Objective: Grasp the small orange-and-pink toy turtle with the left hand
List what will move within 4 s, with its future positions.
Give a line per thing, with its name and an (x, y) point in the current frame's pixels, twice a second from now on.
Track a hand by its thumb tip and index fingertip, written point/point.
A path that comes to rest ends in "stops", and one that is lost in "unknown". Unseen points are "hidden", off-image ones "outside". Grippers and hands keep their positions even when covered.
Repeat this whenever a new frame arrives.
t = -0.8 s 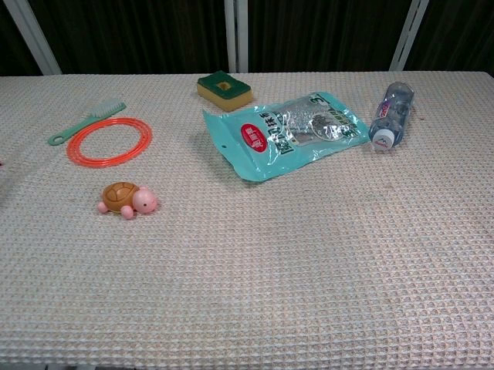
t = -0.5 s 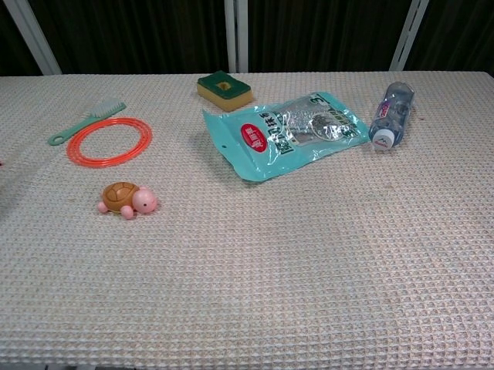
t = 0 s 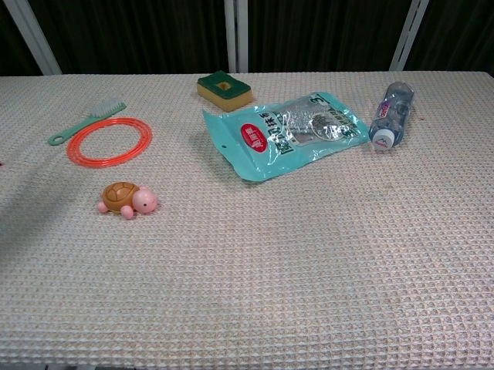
orange-and-pink toy turtle: (127, 200) (127, 200) (127, 200) (128, 199) (126, 199) (121, 199) (120, 200) (113, 204) (109, 204)
five-fingered robot hand: outside (71, 207)/(120, 128) (89, 215)/(128, 156) (106, 211)/(132, 173) (115, 207)/(126, 182) (116, 206)/(118, 185) (111, 209)/(122, 185) (111, 213)/(113, 191) (111, 212)/(106, 192)

